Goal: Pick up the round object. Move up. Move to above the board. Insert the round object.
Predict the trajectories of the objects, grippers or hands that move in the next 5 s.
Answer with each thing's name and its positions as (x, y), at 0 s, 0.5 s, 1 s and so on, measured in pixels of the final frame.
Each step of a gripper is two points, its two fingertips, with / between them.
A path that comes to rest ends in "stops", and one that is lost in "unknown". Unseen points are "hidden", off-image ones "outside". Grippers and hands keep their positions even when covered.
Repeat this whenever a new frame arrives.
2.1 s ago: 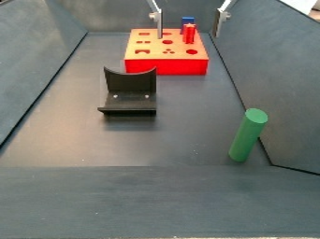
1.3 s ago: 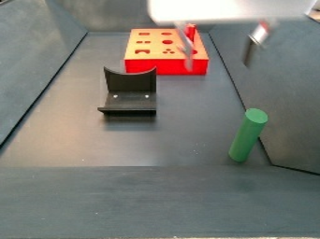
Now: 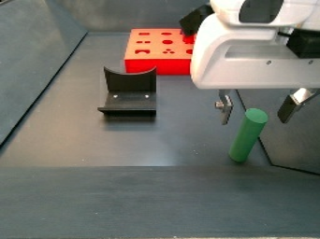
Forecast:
green cylinder: (248, 135) (248, 135) (248, 135) (251, 135) (255, 135) (260, 136) (266, 123) (279, 111) (297, 97) (312, 78) (317, 52)
gripper: (226, 121)/(278, 120) (227, 125)/(278, 123) (227, 130)/(277, 128) (243, 133)/(265, 132) (245, 131)/(267, 129) (251, 134)/(274, 132) (256, 119)/(281, 118) (267, 108)/(293, 107) (288, 90)/(317, 90) (314, 61)/outside outside

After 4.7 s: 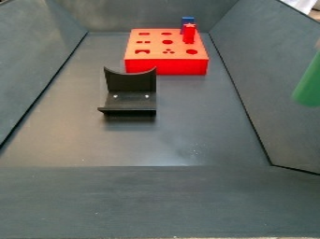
green cylinder: (318, 71) (316, 39) (314, 7) hidden hidden hidden hidden hidden (166, 9) (167, 18) (168, 24)
gripper: outside outside outside outside outside outside outside outside outside (159, 15)/(171, 16) (164, 17)/(176, 19)

